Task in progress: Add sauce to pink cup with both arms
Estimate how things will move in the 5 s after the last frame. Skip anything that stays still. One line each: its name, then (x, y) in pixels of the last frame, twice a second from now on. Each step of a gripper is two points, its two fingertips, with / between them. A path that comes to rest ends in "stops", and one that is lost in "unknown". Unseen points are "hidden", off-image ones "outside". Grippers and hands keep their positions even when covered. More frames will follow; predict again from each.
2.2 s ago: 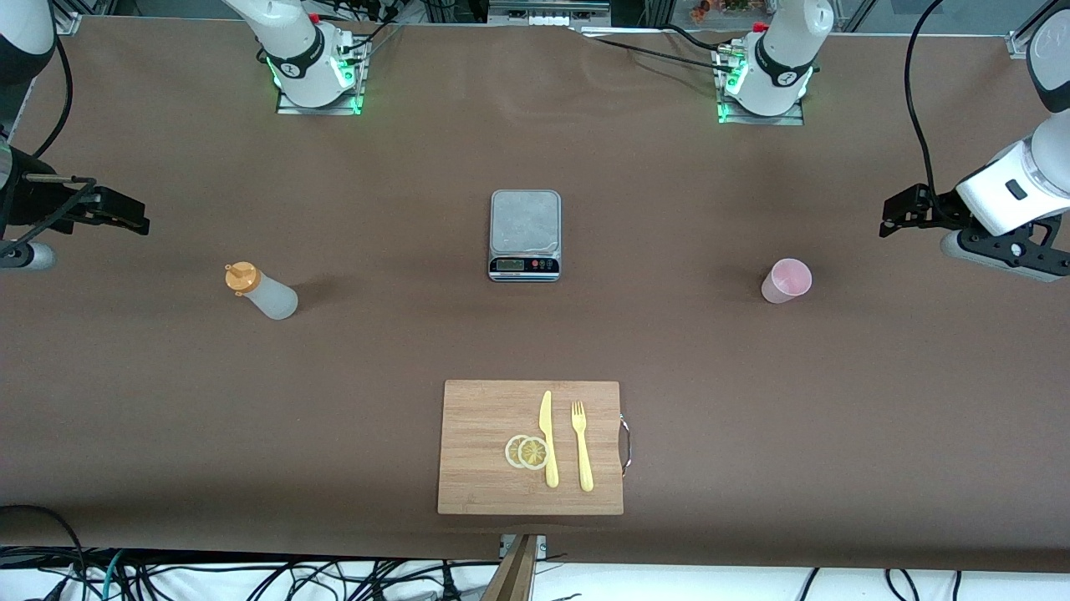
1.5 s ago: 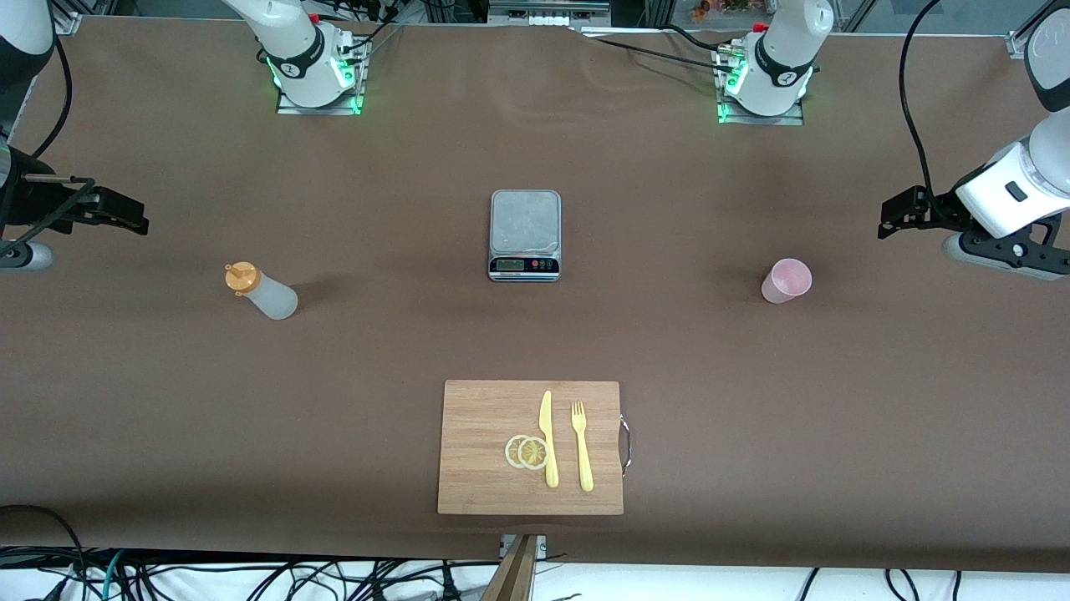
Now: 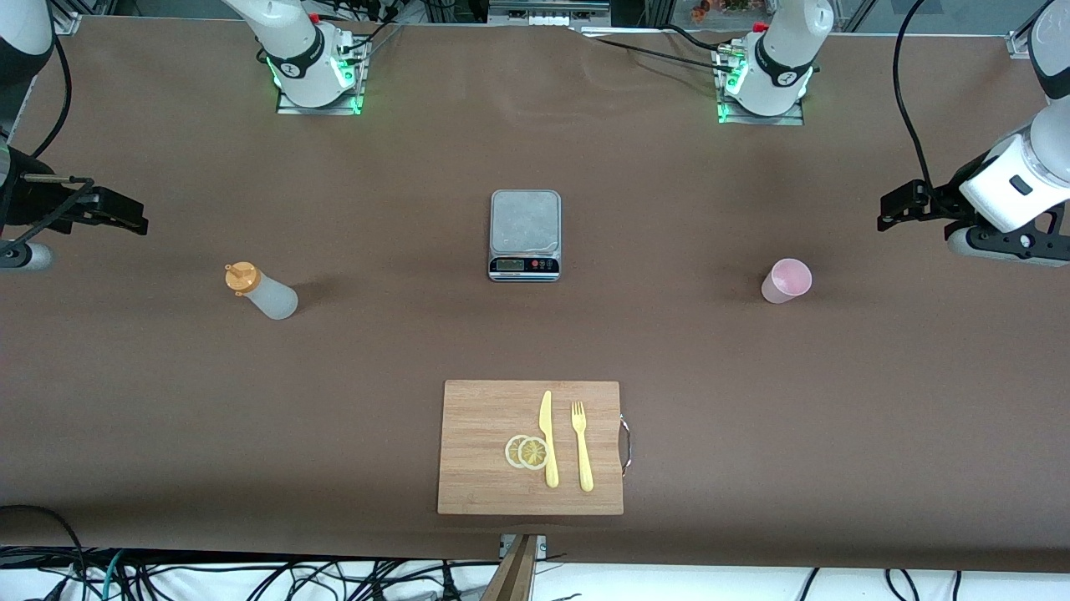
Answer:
robot's left gripper: (882, 224)/(943, 232) (882, 224)/(943, 231) (881, 224)/(942, 231) (878, 223)/(937, 229) (857, 229)/(912, 235) (814, 248)/(860, 252) (795, 258)/(838, 261) (789, 268)/(829, 271) (793, 272)/(817, 273) (791, 272)/(818, 274) (801, 277)/(804, 278)

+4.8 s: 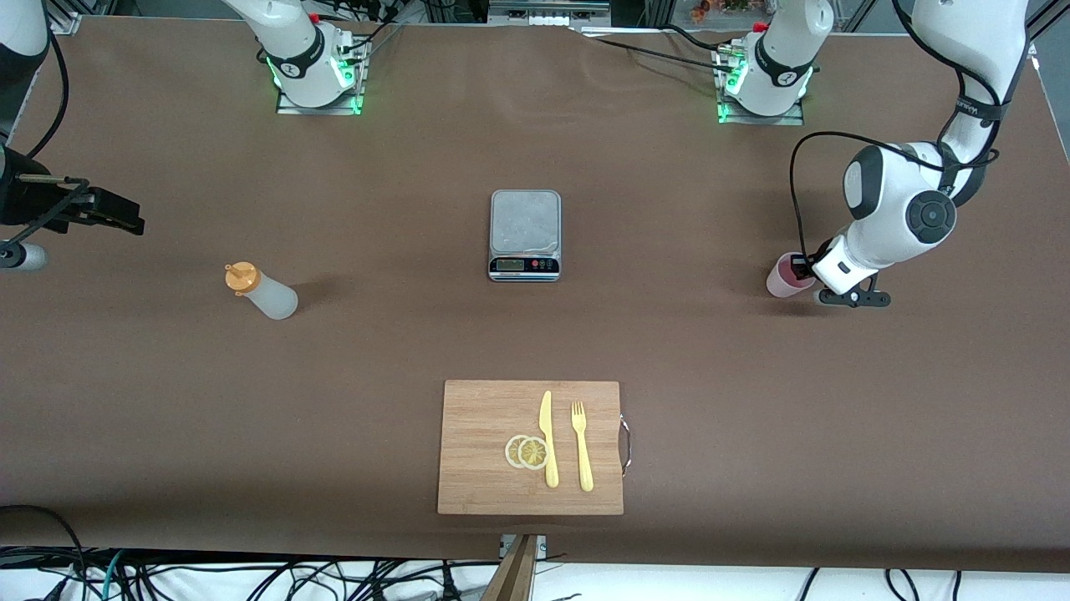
pink cup: (791, 275) (781, 277) (716, 246) (619, 223) (546, 207) (526, 207) stops
robot's left gripper: (798, 275)/(806, 275) (793, 281)/(796, 281) (746, 252)/(749, 253) (626, 222)/(628, 223) (559, 207)/(561, 207) (539, 208)/(541, 207) (531, 211)/(545, 210) (533, 206)/(576, 202) (608, 219)/(658, 214) (732, 222)/(786, 225) (812, 223)/(873, 227)

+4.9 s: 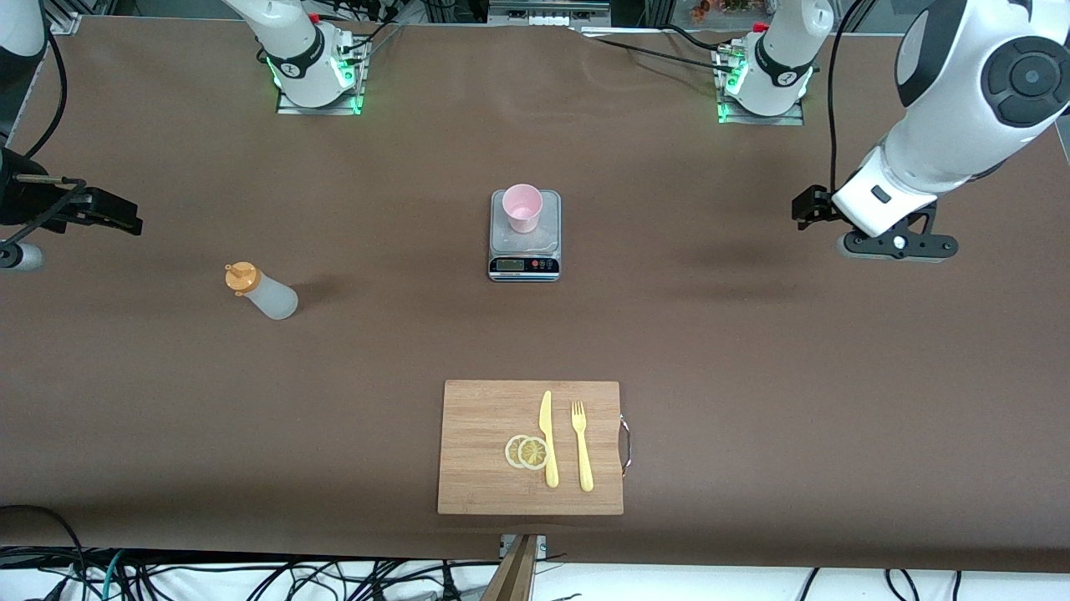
robot's left gripper: (804, 223)/(865, 227) (828, 225)/(890, 230) (826, 226)/(887, 231) (823, 227)/(884, 232) (828, 221)/(890, 226) (827, 220)/(889, 226) stops
robot's right gripper: (66, 227)/(136, 229) (66, 227)/(136, 229) (68, 227)/(137, 229) (68, 227)/(138, 229) (68, 227)/(138, 229) (67, 231)/(137, 233) (68, 231)/(137, 233) (92, 243)/(154, 245) (86, 248)/(142, 247) (132, 295)/(167, 267) (167, 304)/(177, 263)

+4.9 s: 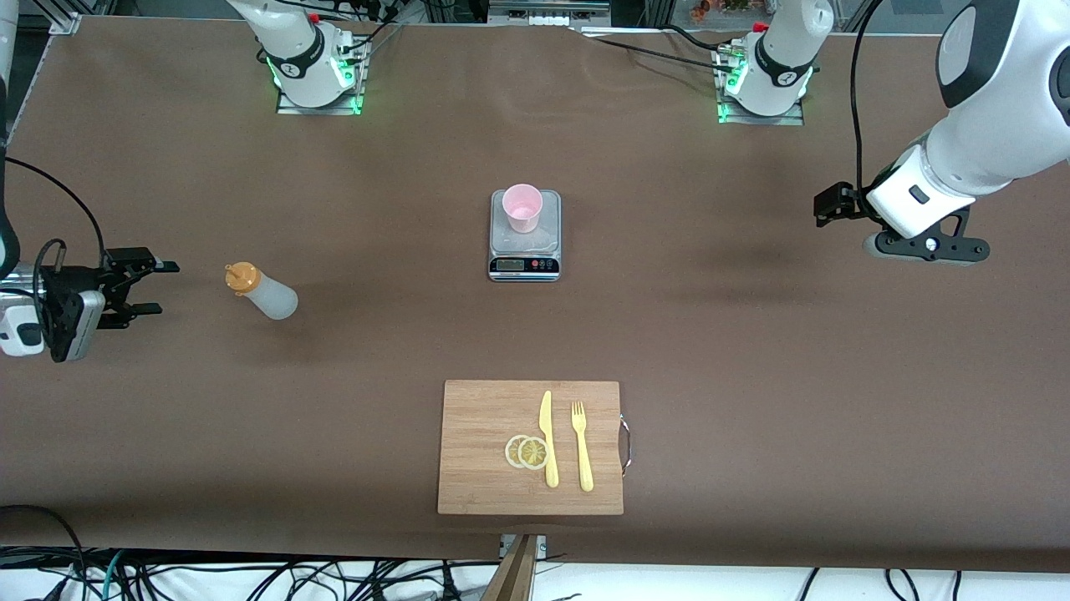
sauce bottle with orange cap: (262, 292) (262, 292) (262, 292) (262, 292) (262, 292) (263, 292) (268, 292) (275, 306) (291, 315) (314, 314) (343, 304)
robot's right gripper: (159, 306)/(176, 268) (187, 301)/(188, 255) (215, 299)/(214, 252) (227, 295)/(226, 250) (247, 302)/(247, 259) (267, 308)/(268, 265) (286, 308)/(285, 269) (300, 307)/(299, 292) (322, 319)/(321, 307) (340, 321)/(338, 309) (368, 309)/(366, 296)

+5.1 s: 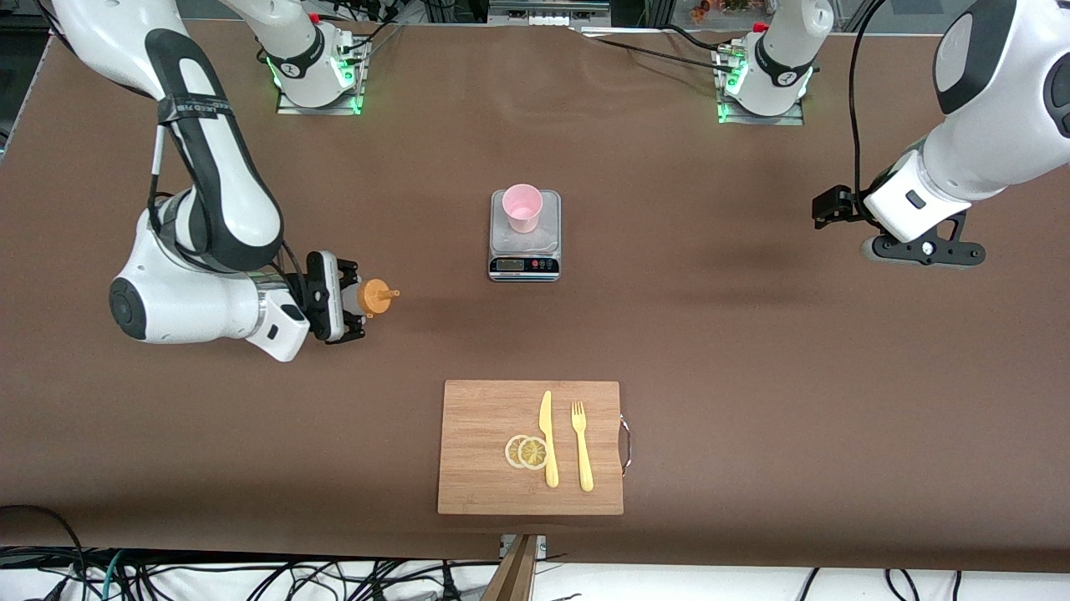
sauce bottle with orange cap: (351, 300) (381, 277) (410, 253) (435, 228) (450, 213) (458, 205) (460, 201) (461, 200) (462, 205) (454, 216) (425, 239)
robot's left gripper: (819, 222)/(879, 227) (822, 224)/(882, 229) (825, 225)/(885, 230) (826, 227)/(886, 231) (826, 228)/(885, 232) (826, 228)/(885, 232) (827, 228)/(886, 232) (829, 226)/(890, 231) (842, 226)/(904, 230) stops
robot's right gripper: (373, 307)/(372, 294) (390, 293)/(389, 280) (423, 265)/(422, 252) (448, 239)/(447, 226) (454, 225)/(452, 213) (460, 215)/(457, 203) (455, 213)/(453, 202) (457, 213)/(455, 201) (459, 217)/(457, 206) (457, 226)/(454, 215) (448, 240)/(445, 228)

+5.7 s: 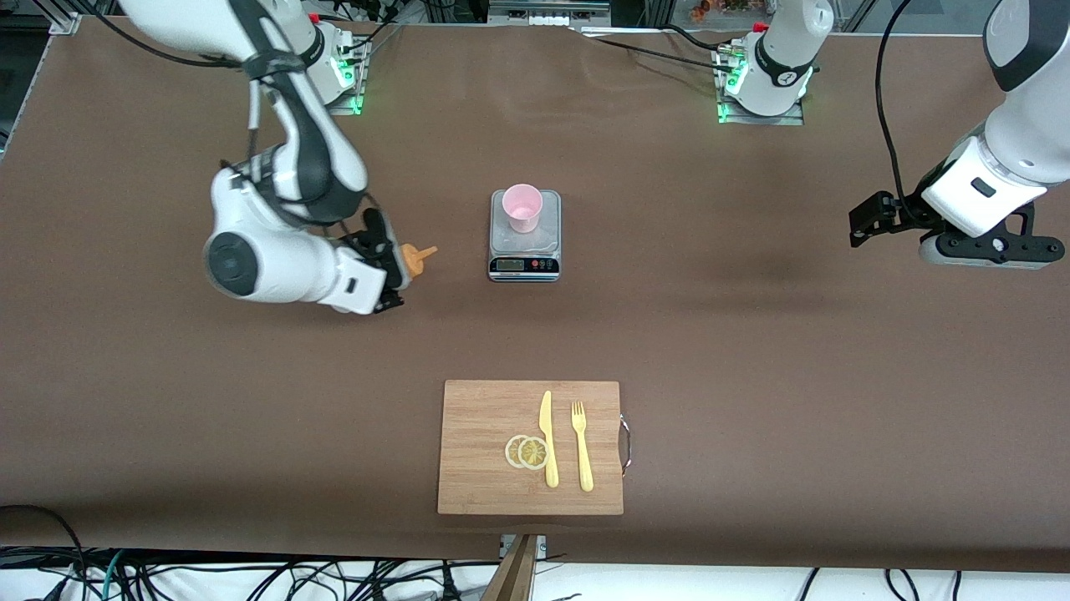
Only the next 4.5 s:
sauce bottle with orange cap: (383, 272) (324, 295) (287, 299) (262, 296) (260, 294) (271, 296) (280, 297) stops
robot's right gripper: (398, 280)/(394, 268) (350, 298)/(345, 287) (316, 297)/(313, 285) (289, 294)/(287, 283) (286, 294)/(286, 282) (295, 295)/(295, 284) (302, 296)/(302, 285) (296, 310)/(297, 275) (268, 322)/(273, 279) (212, 332)/(218, 287)

